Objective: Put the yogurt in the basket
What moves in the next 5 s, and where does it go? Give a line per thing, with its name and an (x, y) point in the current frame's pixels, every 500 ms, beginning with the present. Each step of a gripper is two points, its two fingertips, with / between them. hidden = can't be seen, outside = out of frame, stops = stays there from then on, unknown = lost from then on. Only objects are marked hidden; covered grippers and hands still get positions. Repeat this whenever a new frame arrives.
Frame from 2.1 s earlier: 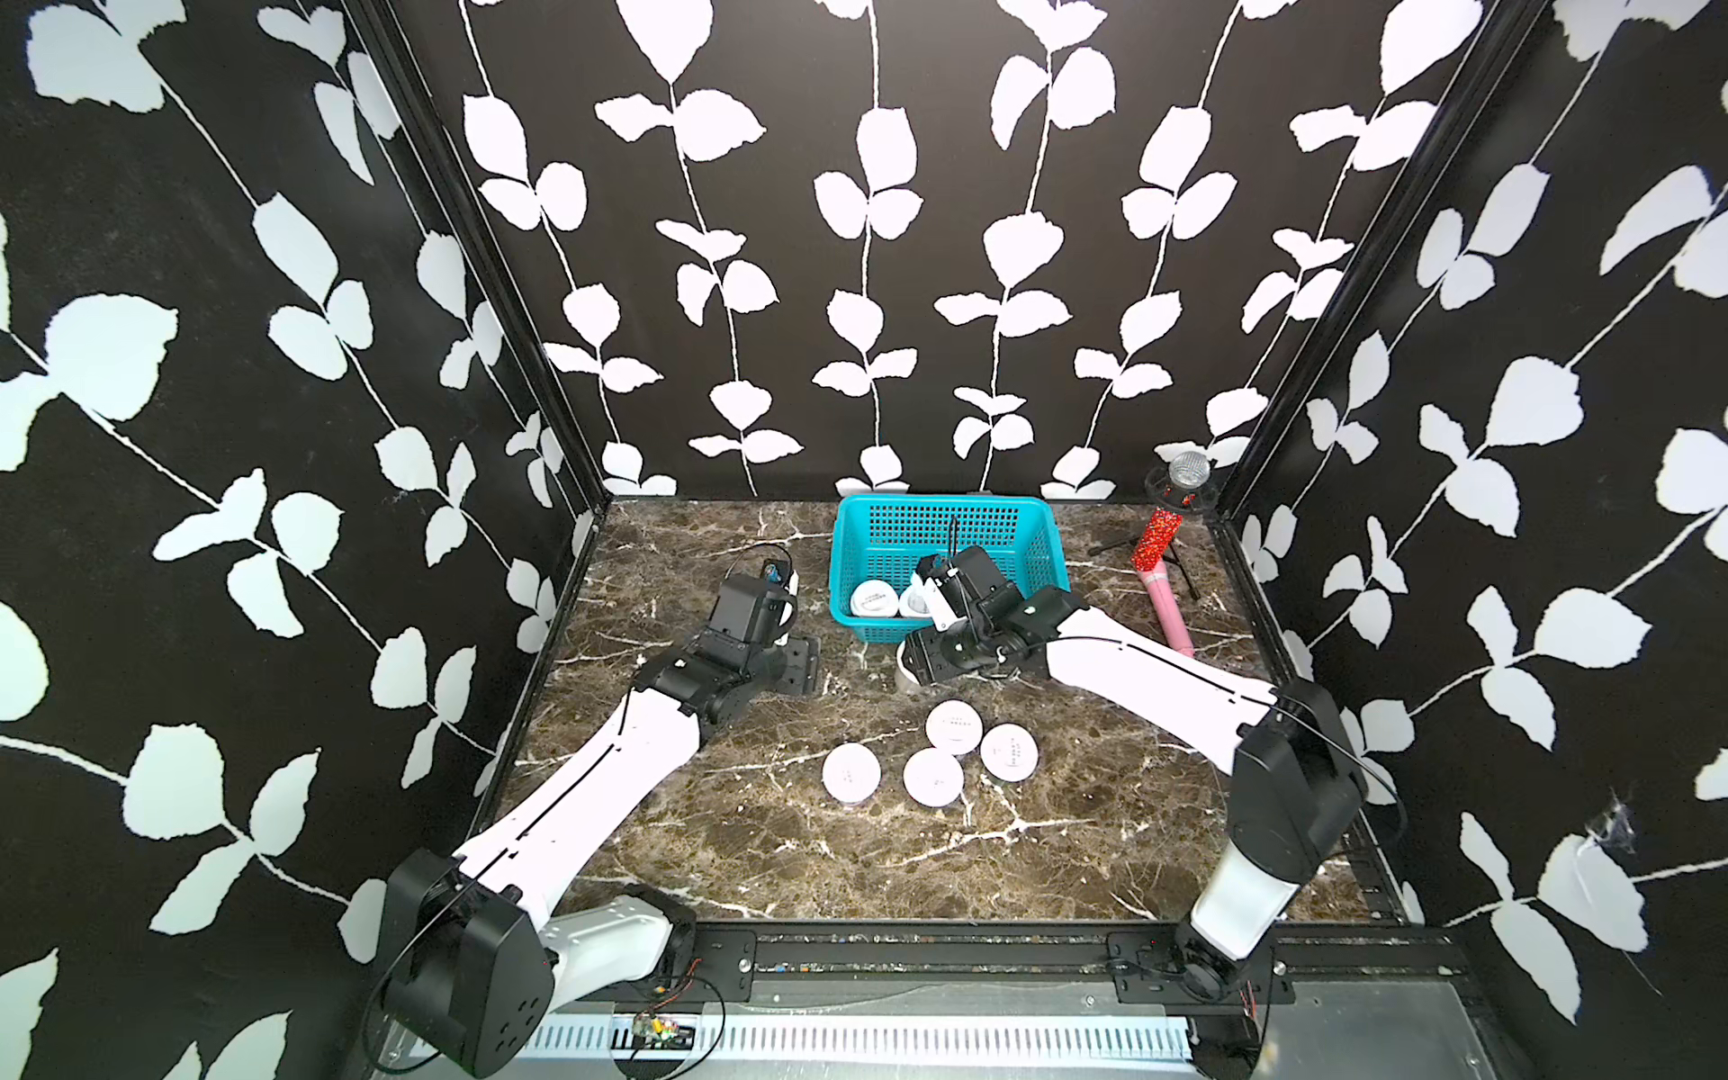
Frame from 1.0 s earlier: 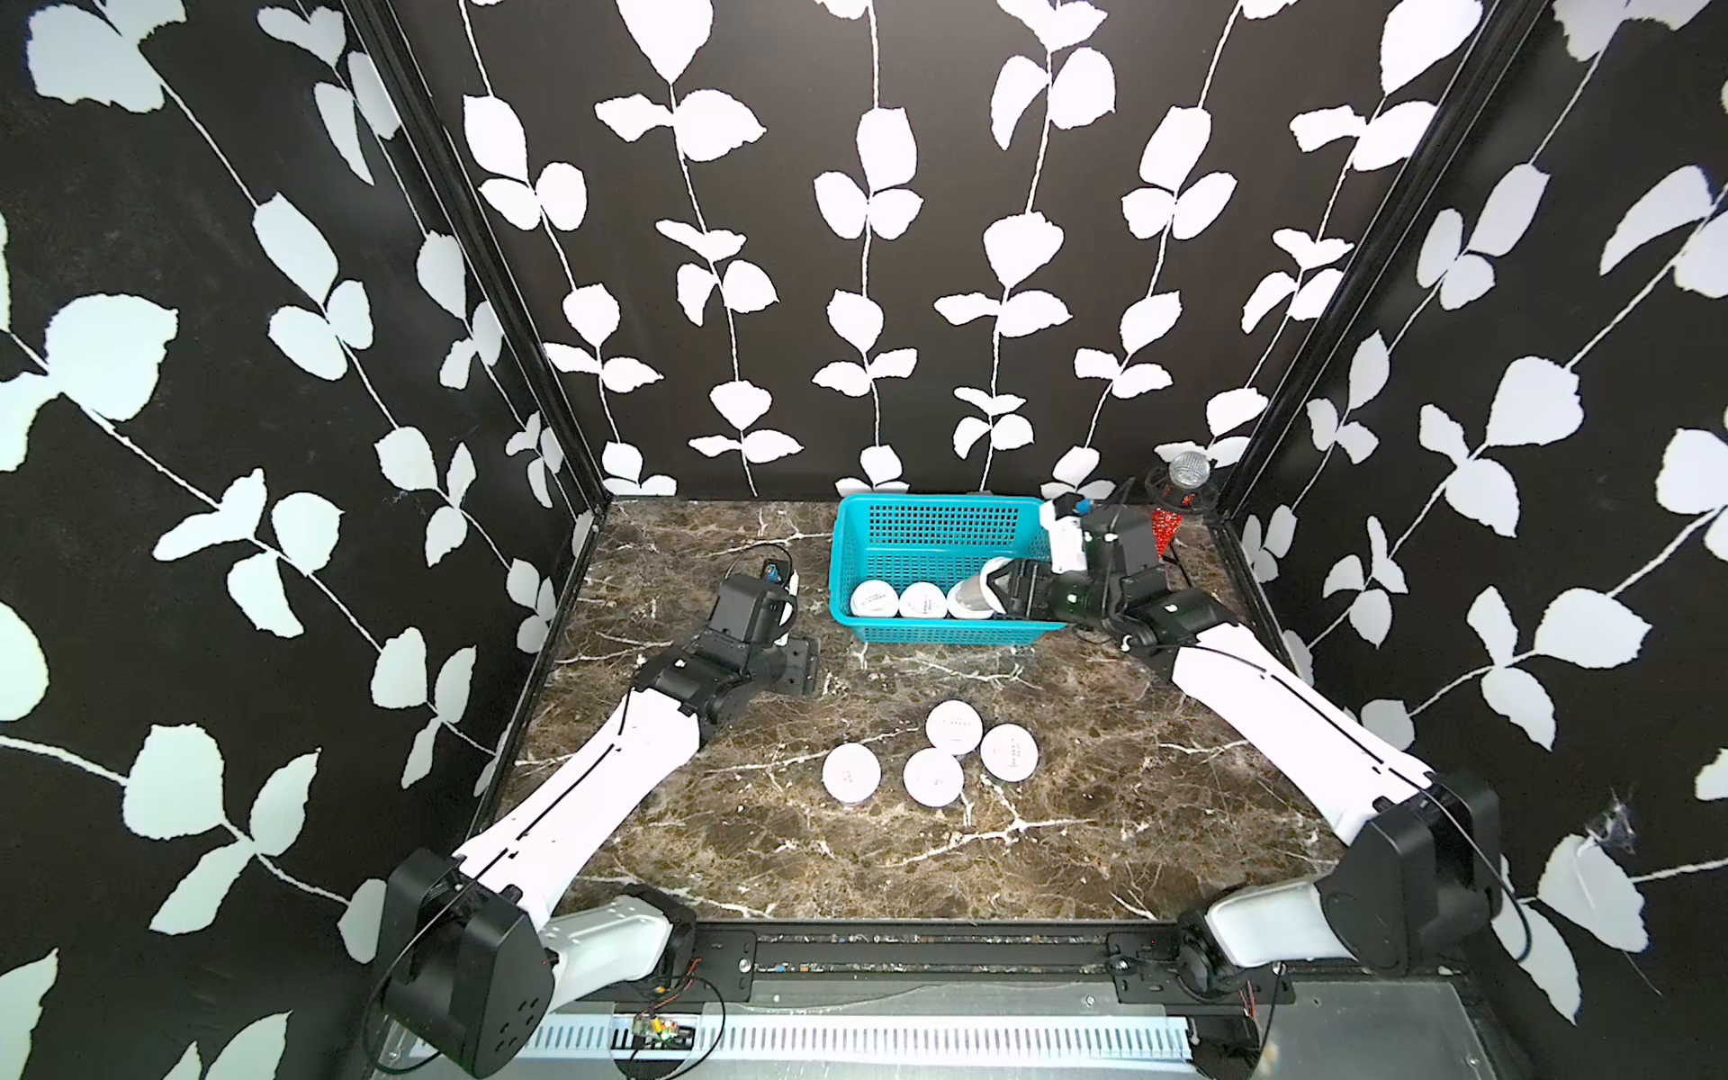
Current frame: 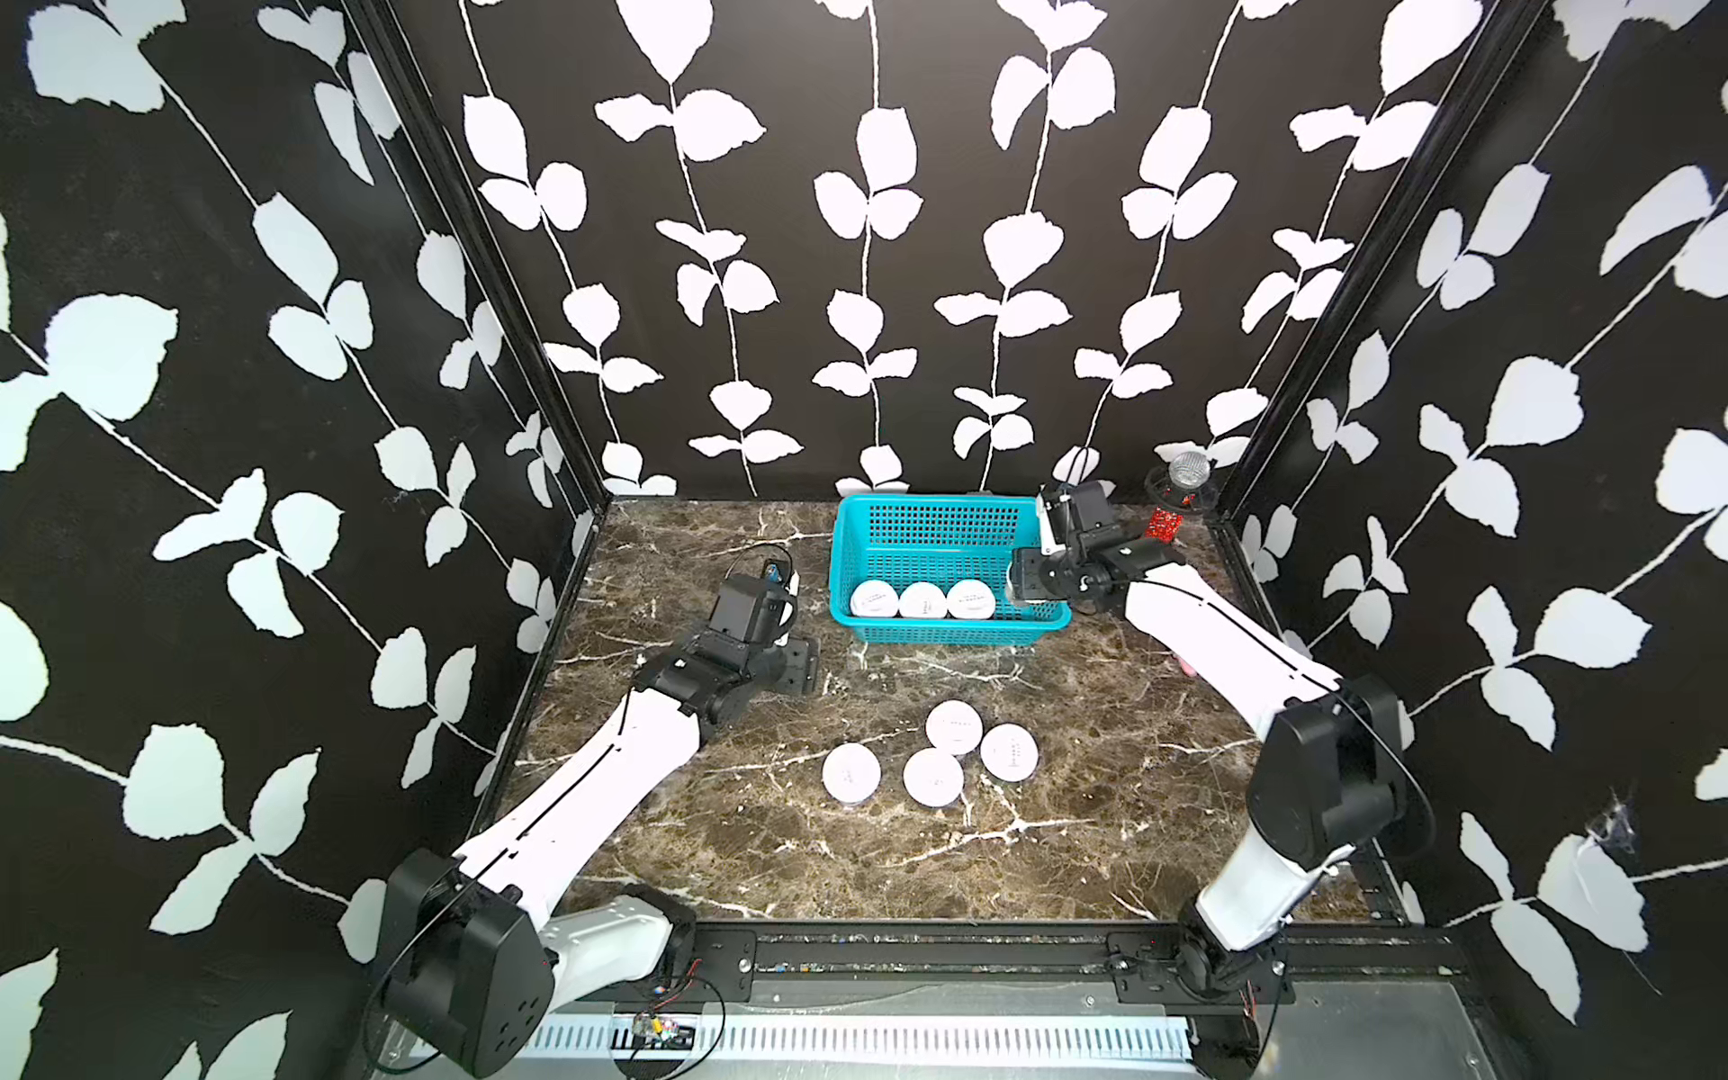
left gripper: (813, 645)/(807, 688) (813, 645)/(807, 688) (813, 645)/(807, 688) (813, 645)/(807, 688) (813, 645)/(807, 688) (813, 645)/(807, 688) (819, 653)/(811, 697) (844, 685)/(830, 729) (868, 724)/(849, 769) (879, 752)/(853, 794) (880, 762)/(852, 803)
right gripper: (1018, 567)/(1021, 605) (1013, 573)/(1018, 611) (1010, 578)/(1015, 616) (1007, 579)/(1013, 617) (1004, 580)/(1010, 619) (1003, 568)/(1011, 613) (1017, 566)/(1021, 611) (1027, 592)/(1027, 638) (1029, 609)/(1029, 655) stops

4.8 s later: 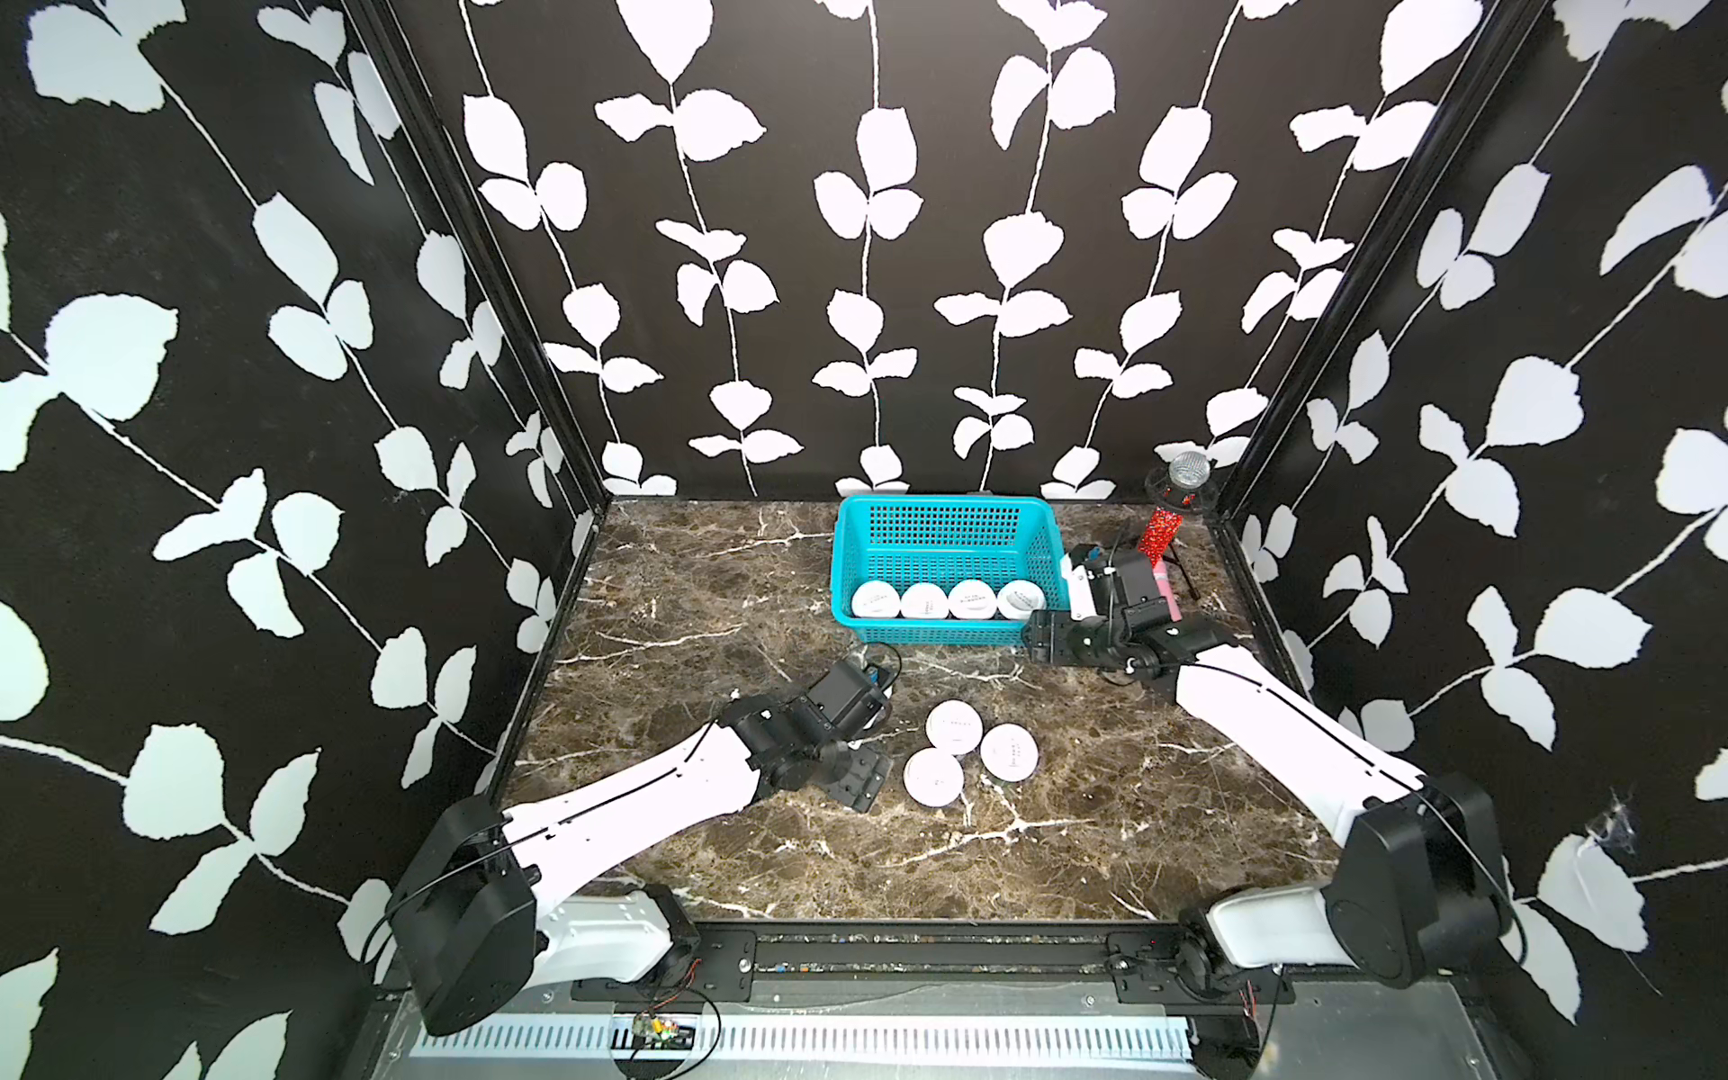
left gripper: (880, 761)/(853, 802) (880, 764)/(851, 805) (878, 766)/(849, 804) (874, 768)/(849, 800) (871, 765)/(847, 795) (865, 753)/(843, 786) (855, 732)/(837, 766) (849, 720)/(833, 755) (852, 700)/(835, 735) (859, 671)/(840, 706) (867, 633)/(850, 667)
right gripper: (1029, 613)/(1029, 659) (1029, 613)/(1029, 659) (1029, 613)/(1029, 659) (1029, 613)/(1029, 659) (1029, 613)/(1029, 659) (1035, 598)/(1036, 643) (1052, 560)/(1054, 602) (1052, 544)/(1056, 583) (1048, 550)/(1053, 584) (1048, 562)/(1053, 589) (1046, 572)/(1051, 596)

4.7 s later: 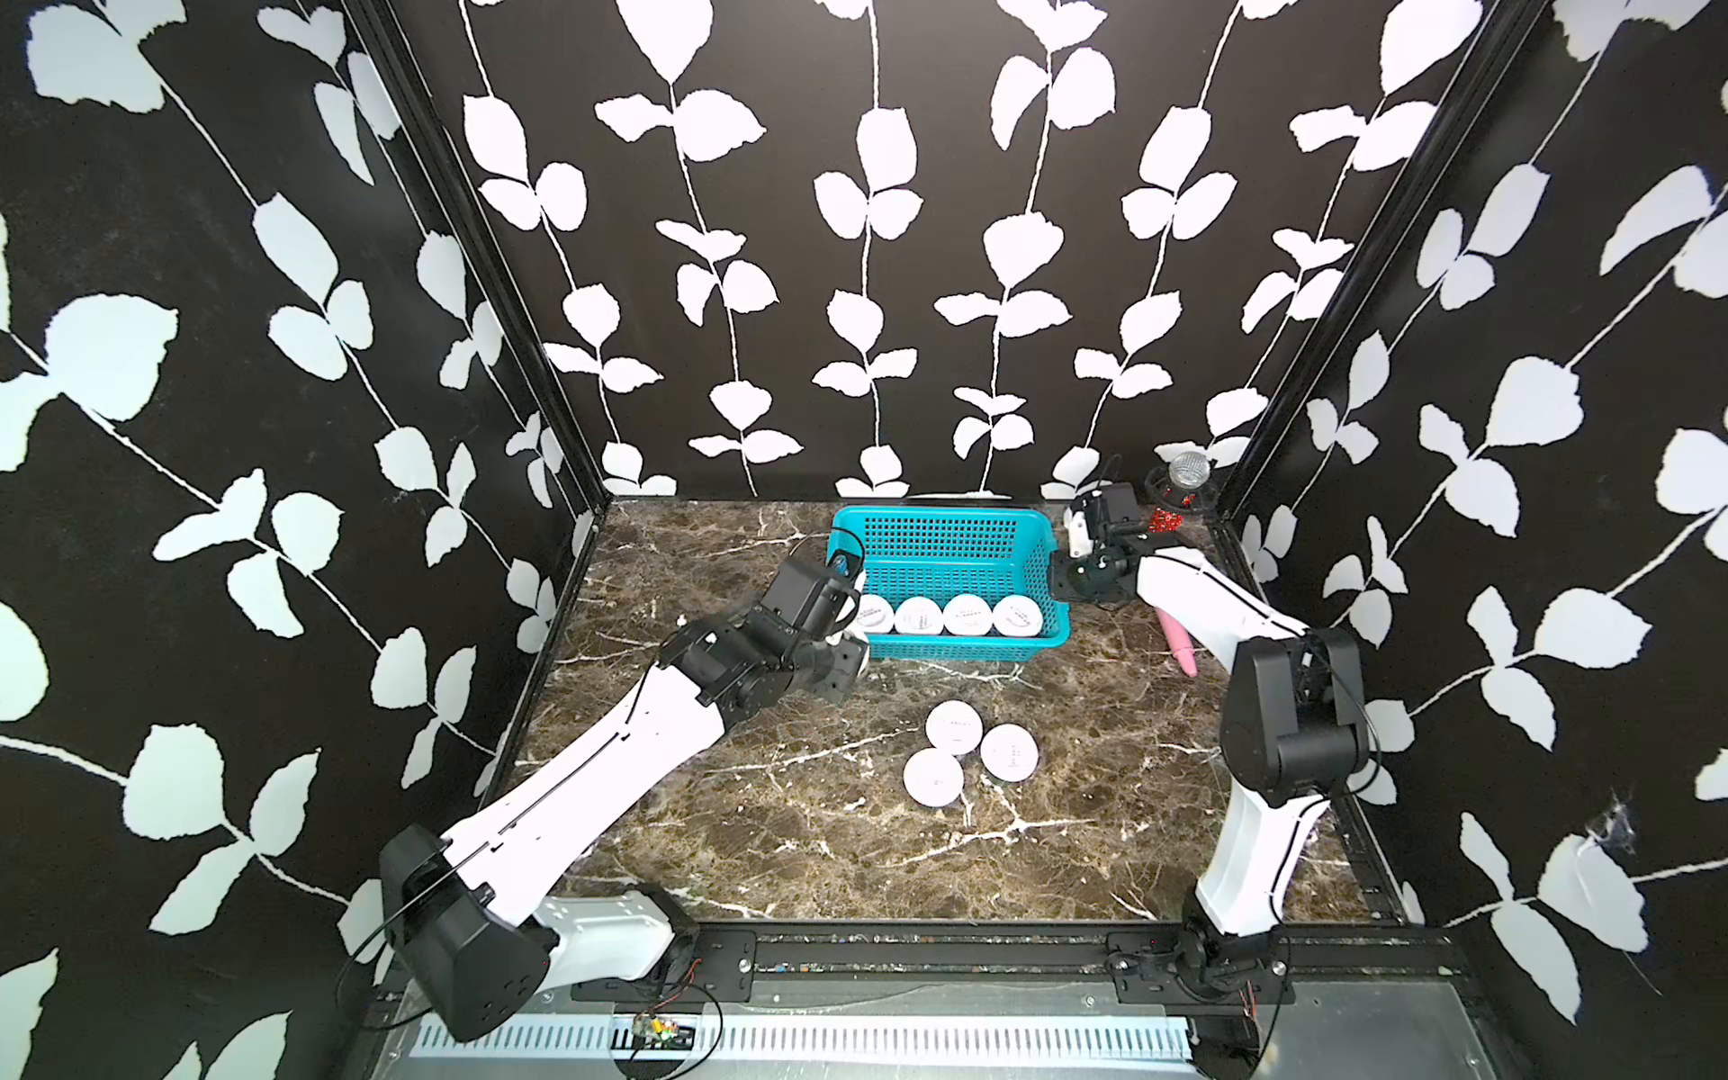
left gripper: (861, 659)/(842, 694) (871, 616)/(855, 649) (880, 572)/(867, 605) (882, 569)/(867, 599) (884, 570)/(868, 599) (885, 568)/(869, 599) (889, 565)/(872, 599) (892, 563)/(876, 599) (883, 557)/(868, 598) (861, 561)/(849, 607) (821, 612)/(815, 660)
right gripper: (1048, 567)/(1053, 591) (1045, 575)/(1050, 599) (1042, 583)/(1048, 607) (1042, 586)/(1048, 610) (1042, 586)/(1048, 610) (1042, 586)/(1047, 613) (1041, 587)/(1046, 617) (1040, 588)/(1045, 622) (1040, 580)/(1045, 619) (1035, 576)/(1042, 620) (1009, 614)/(1022, 659)

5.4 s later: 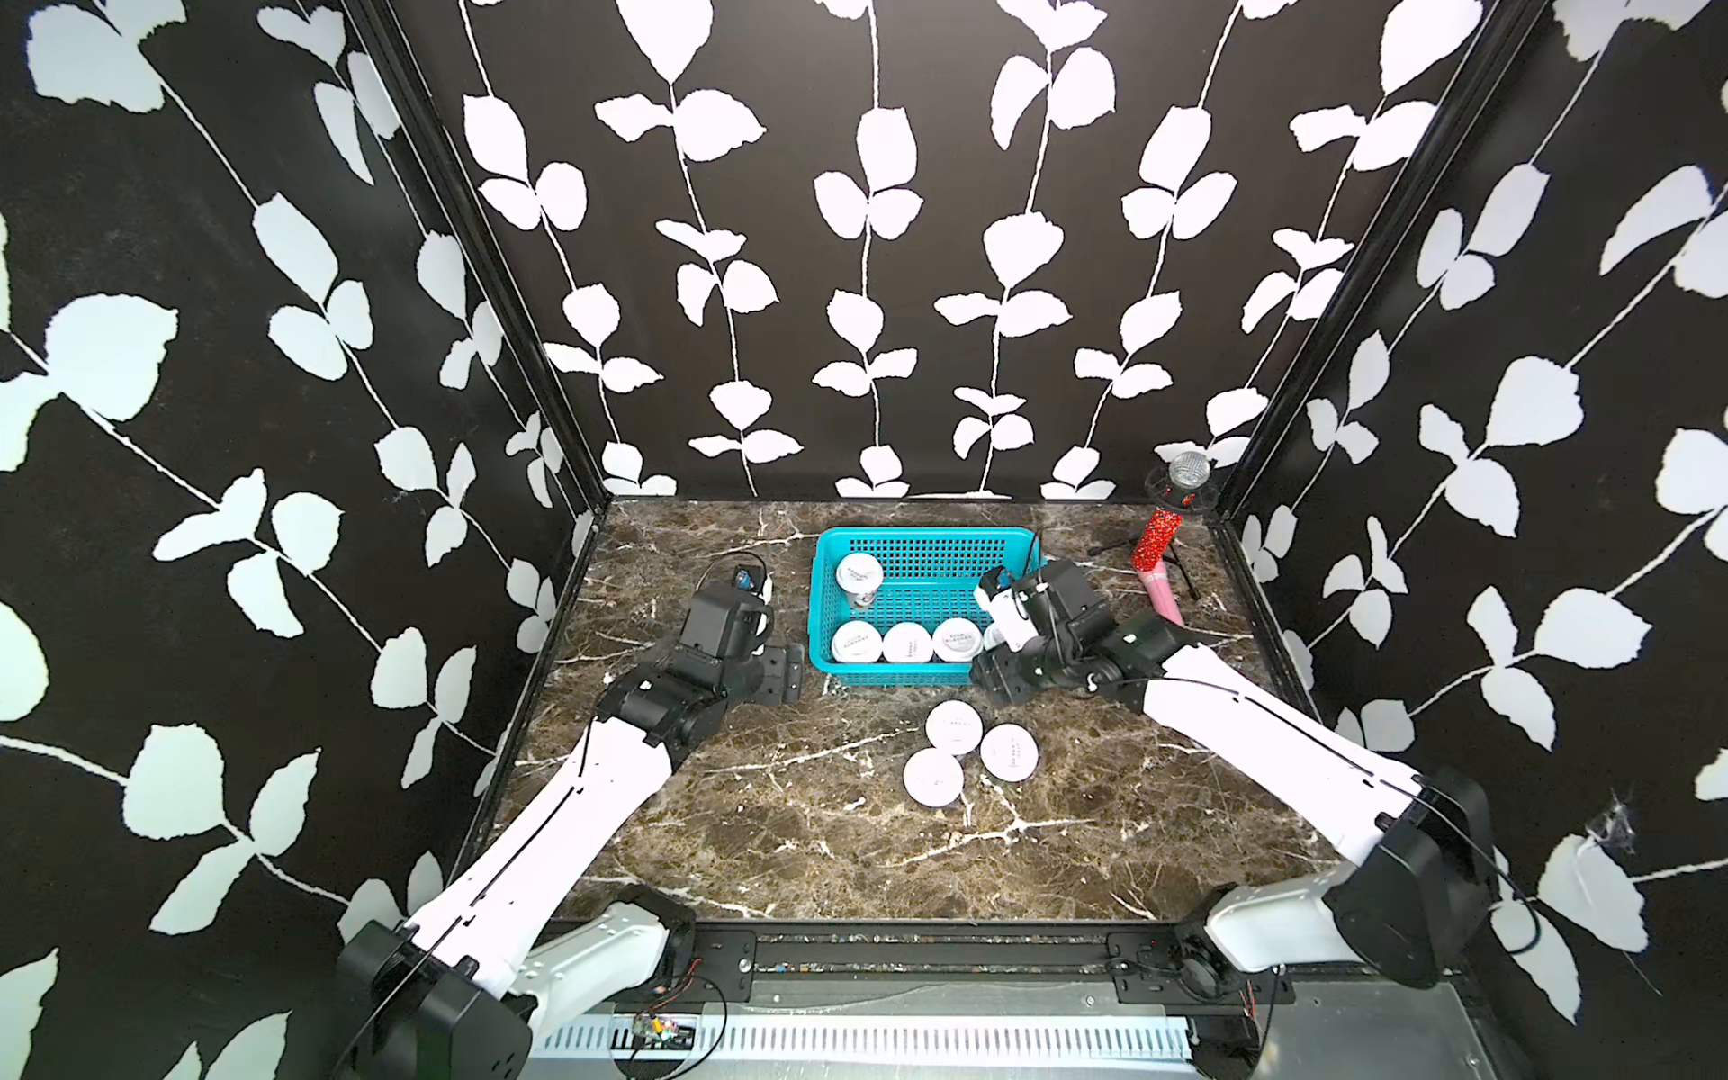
white-lidded yogurt cup: (953, 729) (953, 729) (953, 729) (953, 729) (953, 729) (952, 729) (949, 729) (942, 724) (932, 703) (927, 636) (922, 584)
right gripper: (975, 661)/(996, 702) (945, 707)/(972, 750) (932, 721)/(959, 761) (932, 718)/(959, 759) (932, 716)/(959, 756) (932, 716)/(958, 755) (930, 718)/(955, 753) (926, 712)/(950, 748) (921, 688)/(945, 727) (924, 621)/(943, 662) (920, 569)/(935, 607)

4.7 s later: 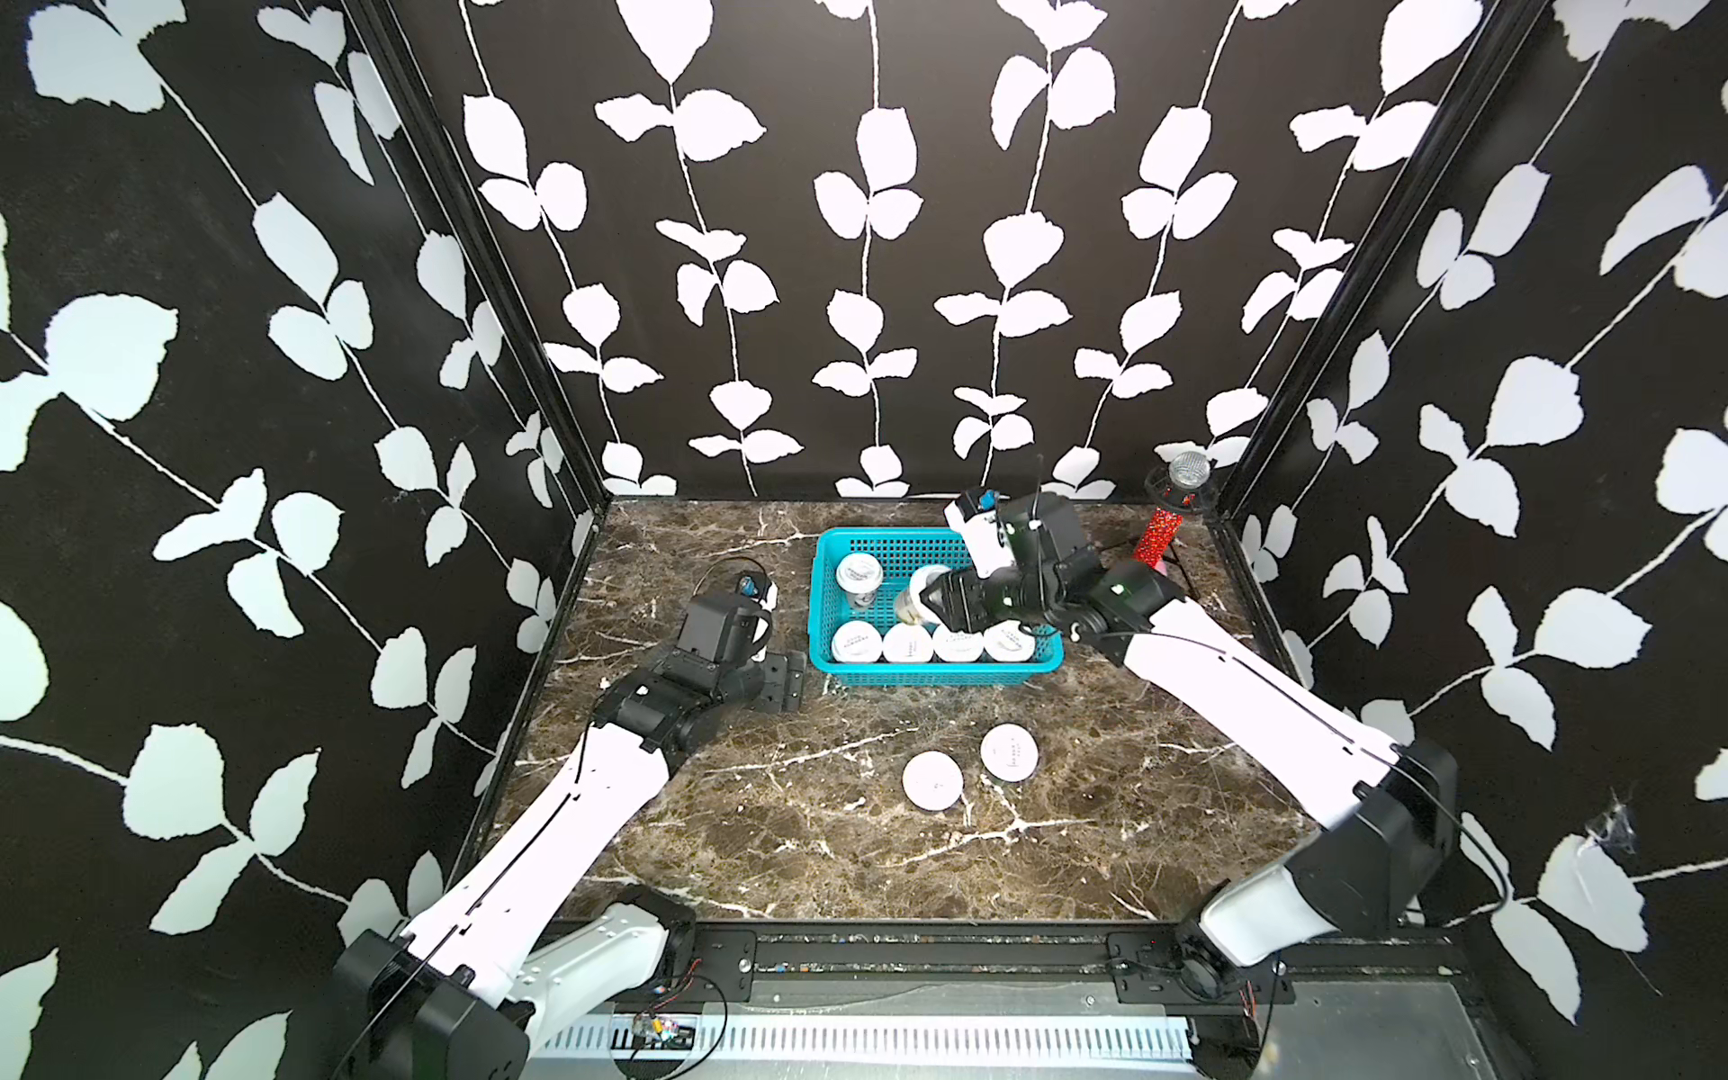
white-lidded yogurt cup: (926, 597) (920, 576) (915, 560) (913, 567) stops
left gripper: (802, 659)/(796, 707) (802, 659)/(796, 707) (802, 659)/(796, 707) (802, 659)/(796, 707) (802, 659)/(796, 707) (802, 659)/(796, 707) (802, 659)/(796, 707) (802, 659)/(796, 707) (802, 659)/(796, 707) (804, 659)/(796, 707) (872, 694)/(852, 741)
right gripper: (926, 583)/(942, 624) (916, 559)/(930, 597) (907, 541)/(920, 576) (902, 548)/(915, 583) (899, 553)/(913, 589) (898, 557)/(911, 592) (895, 557)/(909, 595) (889, 553)/(905, 595) (896, 532)/(910, 575) (967, 577)/(976, 622) (1023, 616)/(1027, 666)

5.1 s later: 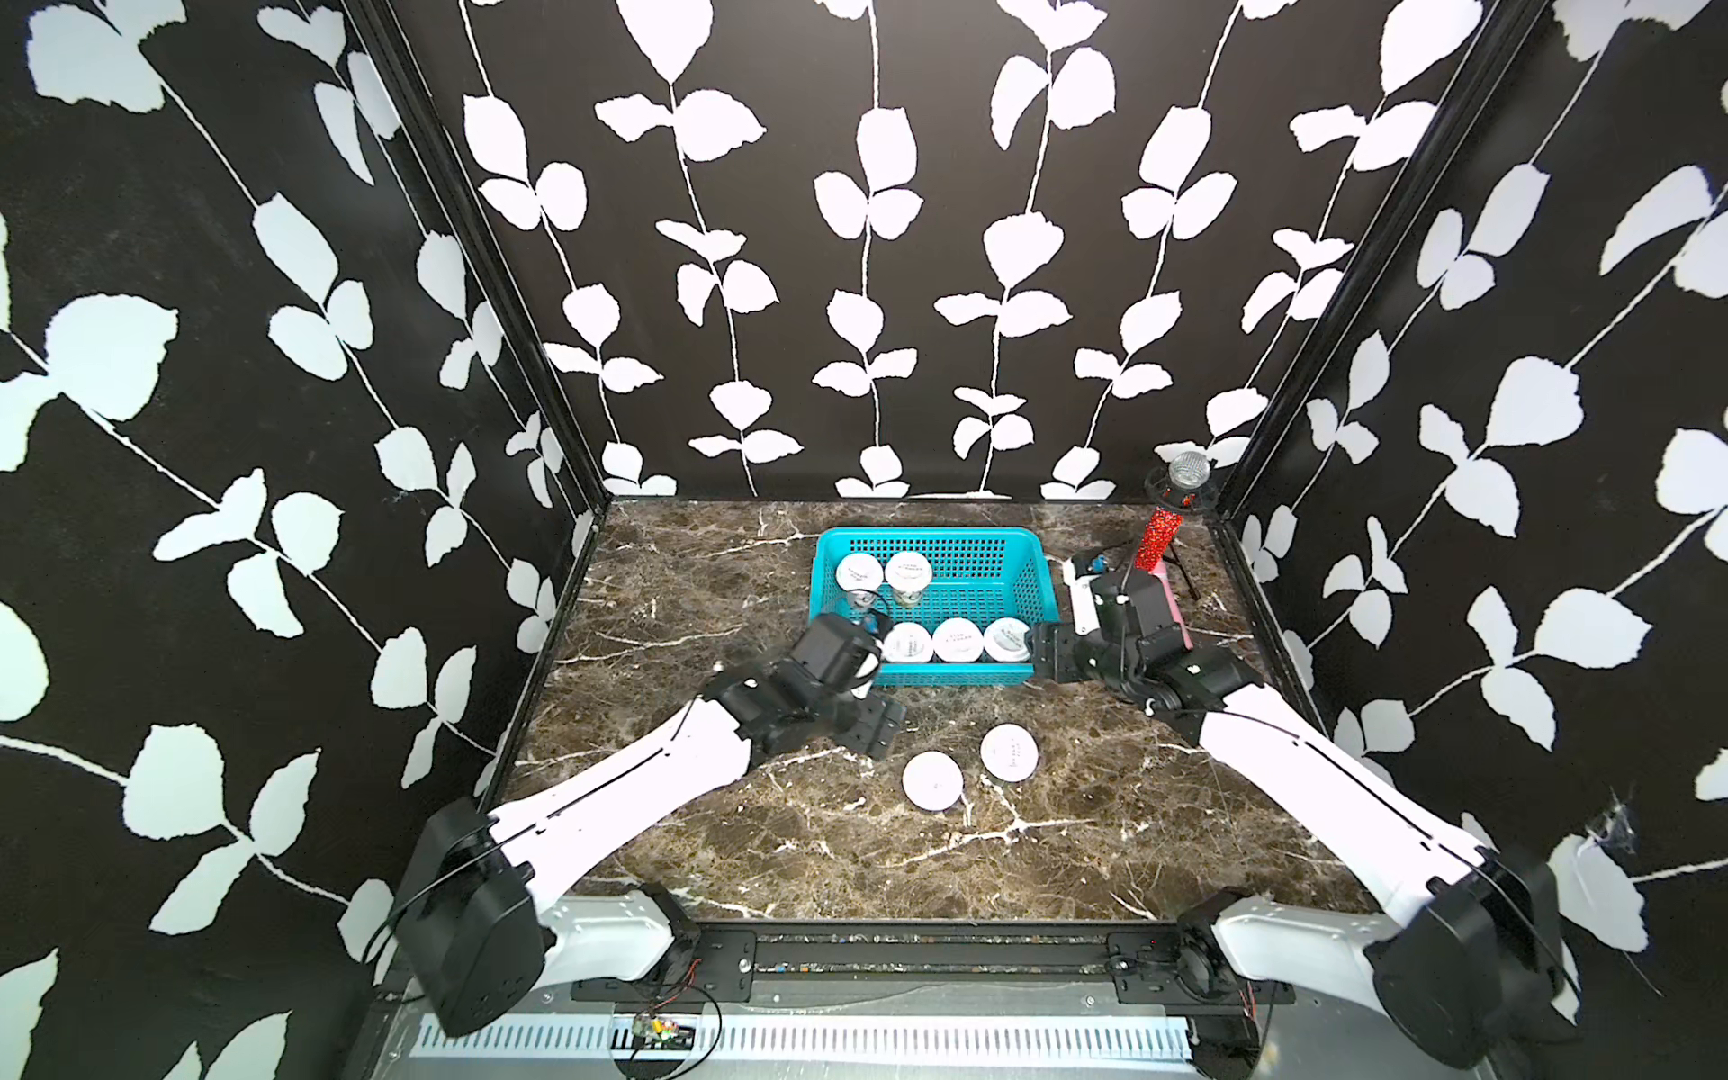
left gripper: (896, 707)/(872, 753) (966, 755)/(932, 791) (973, 772)/(935, 807) (970, 775)/(930, 812) (965, 777)/(927, 813) (960, 780)/(928, 811) (959, 780)/(929, 810) (956, 778)/(927, 809) (944, 759)/(915, 792) (926, 716)/(899, 748) (924, 689)/(897, 724)
right gripper: (1037, 626)/(1040, 678) (1039, 645)/(1042, 694) (1040, 650)/(1042, 699) (1040, 651)/(1042, 699) (1040, 651)/(1042, 699) (1040, 651)/(1042, 699) (1040, 651)/(1042, 699) (1042, 641)/(1045, 689) (1048, 604)/(1052, 649) (1041, 570)/(1047, 613) (1037, 575)/(1043, 613)

